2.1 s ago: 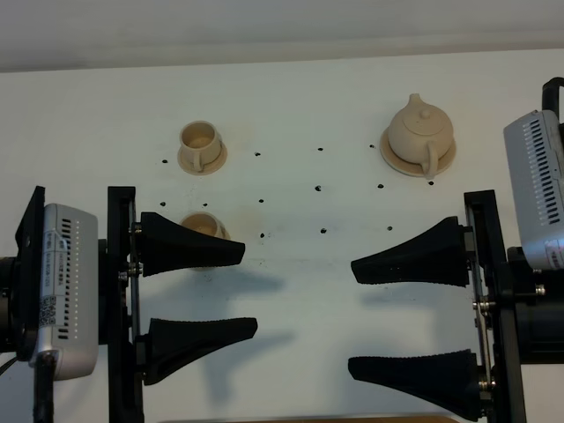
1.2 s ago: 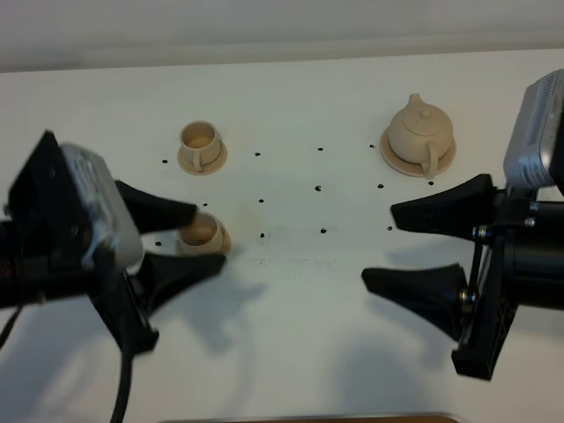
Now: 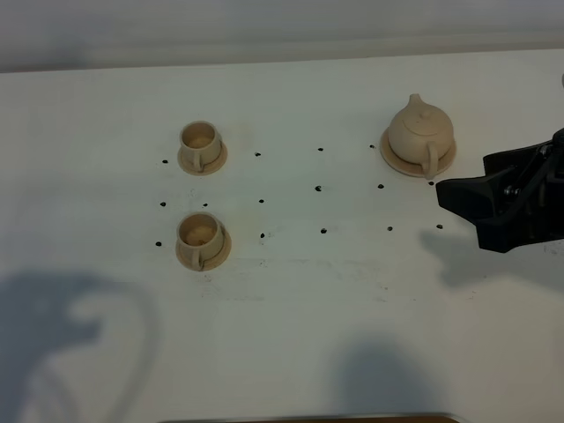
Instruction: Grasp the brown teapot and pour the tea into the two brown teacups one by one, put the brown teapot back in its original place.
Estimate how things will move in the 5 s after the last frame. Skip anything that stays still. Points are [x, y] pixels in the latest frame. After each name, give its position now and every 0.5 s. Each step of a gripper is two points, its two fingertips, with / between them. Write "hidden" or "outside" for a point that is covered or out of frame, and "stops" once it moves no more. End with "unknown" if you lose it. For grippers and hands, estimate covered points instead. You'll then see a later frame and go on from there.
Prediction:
right gripper: [484, 166]/[437, 192] [482, 167]/[435, 194] [474, 177]/[429, 201] [465, 188]/[422, 208] [460, 192]/[418, 210] [452, 197]/[413, 217] [453, 198]/[420, 218] [457, 181]/[426, 198] [450, 160]/[419, 173] [446, 146]/[415, 158] [447, 145]/[415, 158]

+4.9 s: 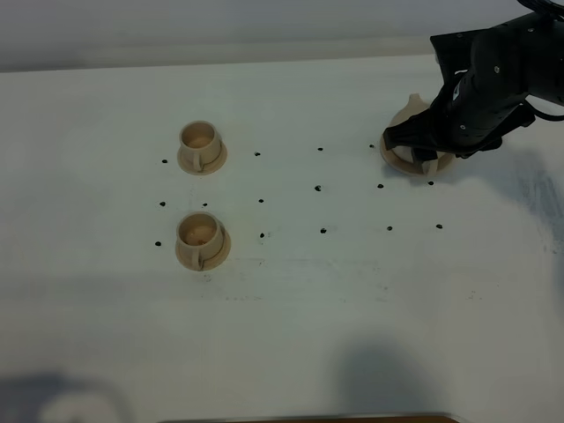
right gripper: [448, 145]/[416, 159] [444, 142]/[413, 155] [441, 141]/[409, 154] [443, 147]/[410, 160] [442, 146]/[409, 158] [442, 145]/[410, 158] [443, 145]/[411, 158] [442, 147]/[414, 159] [436, 153]/[424, 159] [434, 155]/[426, 159] [436, 152]/[428, 156]

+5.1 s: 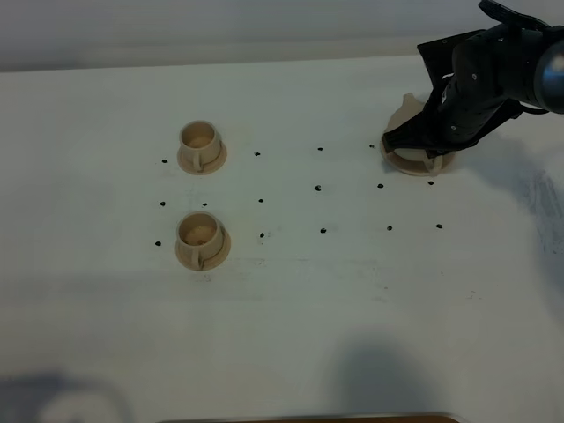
brown teapot: [420, 131] [420, 121] [385, 109] [332, 124] [284, 110] [266, 117] [255, 115] [251, 118] [248, 122] [247, 125] [247, 128]
right gripper: [436, 152]/[428, 155] [439, 141]/[431, 145] [406, 130]/[399, 134] [360, 141]/[353, 147] [315, 126]/[309, 132] [297, 129]/[292, 136] [289, 123]/[284, 130] [285, 124]/[281, 131] [283, 127]/[279, 134] stops

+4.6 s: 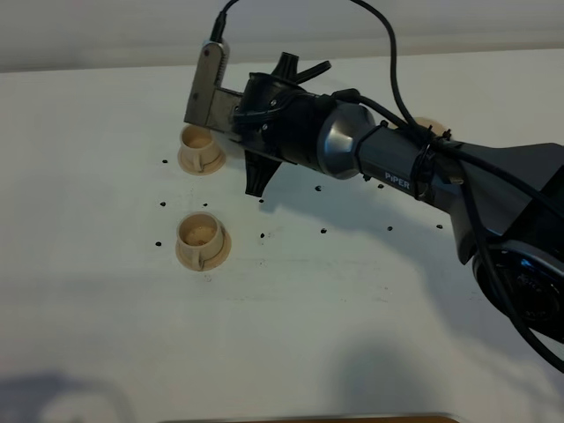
brown teapot: [247, 126] [247, 128] [247, 128] [247, 116] [246, 112] [239, 114] [234, 110] [237, 107] [239, 106] stops
right gripper: [282, 128]/[279, 135] [282, 129]/[280, 136] [282, 126]/[280, 133] [282, 114]/[281, 121] [280, 108]/[280, 115] [273, 107]/[274, 114] [268, 102]/[269, 109] [270, 97]/[272, 104] [271, 94]/[273, 101] [271, 92]/[274, 99] [272, 90]/[275, 97]

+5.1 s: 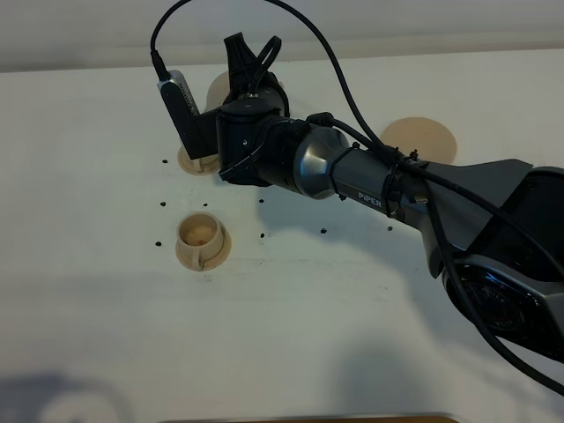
brown teapot: [241, 103] [244, 101] [245, 99] [246, 96] [247, 95] [248, 105] [248, 119] [249, 127] [251, 139] [253, 158] [254, 164]
right gripper: [272, 89]/[275, 96] [275, 86]/[277, 93] [276, 83]/[279, 90] [277, 80]/[280, 87] [278, 78]/[281, 85] [280, 93]/[282, 100] [281, 114]/[281, 121] [283, 130]/[281, 137] [285, 150]/[281, 156] [286, 172]/[281, 178] [287, 178]/[282, 184]

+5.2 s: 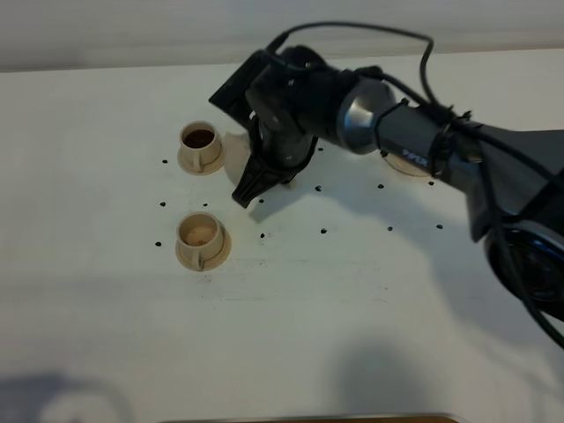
brown teapot: [256, 161] [250, 155] [266, 174] [260, 204] [255, 204] [253, 202] [244, 212] [243, 210] [251, 208] [247, 201] [250, 203]
right gripper: [288, 174]/[283, 181] [288, 163]/[284, 170] [305, 179]/[301, 186] [299, 204]/[297, 212] [295, 202]/[293, 210] [291, 195]/[291, 203] [281, 204]/[282, 212] [280, 199]/[282, 206] [287, 195]/[289, 203] [282, 187]/[285, 195] [284, 187]/[287, 194]

